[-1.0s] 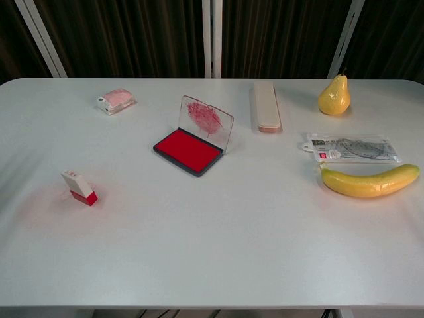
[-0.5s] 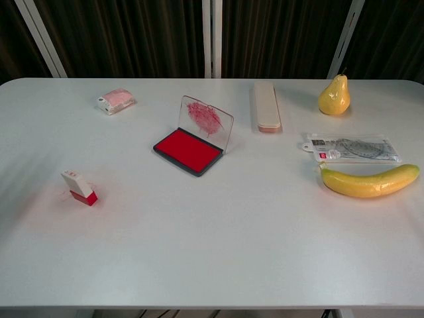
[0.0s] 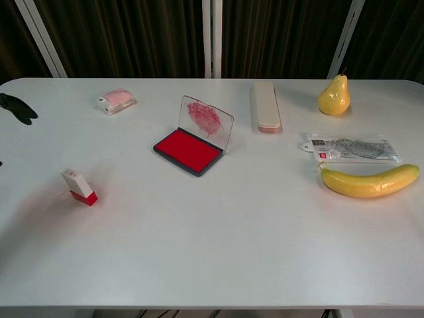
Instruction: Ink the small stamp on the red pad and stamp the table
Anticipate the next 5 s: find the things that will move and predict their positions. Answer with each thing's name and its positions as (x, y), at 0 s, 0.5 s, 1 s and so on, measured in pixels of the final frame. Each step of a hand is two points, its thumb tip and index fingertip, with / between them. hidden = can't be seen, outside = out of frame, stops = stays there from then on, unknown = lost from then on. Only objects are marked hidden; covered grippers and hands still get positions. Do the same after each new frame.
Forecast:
small white and red stamp: (79, 187) (79, 187) (79, 187) (80, 187) (81, 186) (80, 180) (99, 155) (142, 134) (182, 135) (190, 141) (188, 131)
five-fingered robot hand: (1, 164)/(36, 117) (71, 190)/(103, 153) (75, 194)/(96, 171) (81, 193)/(94, 178) (84, 192)/(92, 181) (87, 183)/(91, 172) (108, 156)/(109, 147) (151, 135)/(153, 127) (190, 137)/(192, 129) (198, 143)/(200, 137) (197, 133)/(198, 127)

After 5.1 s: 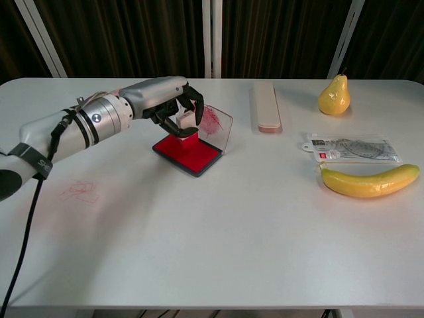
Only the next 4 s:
small white and red stamp: (187, 129) (108, 125) (46, 163) (48, 177) (49, 179) stops
five-fingered robot hand: (197, 130)/(197, 124) (120, 124)/(120, 118) (58, 163)/(58, 155) (60, 178)/(59, 170) (61, 179)/(61, 171) (61, 178)/(66, 168) (61, 180)/(73, 163) (61, 183)/(81, 150) (56, 182)/(77, 143)

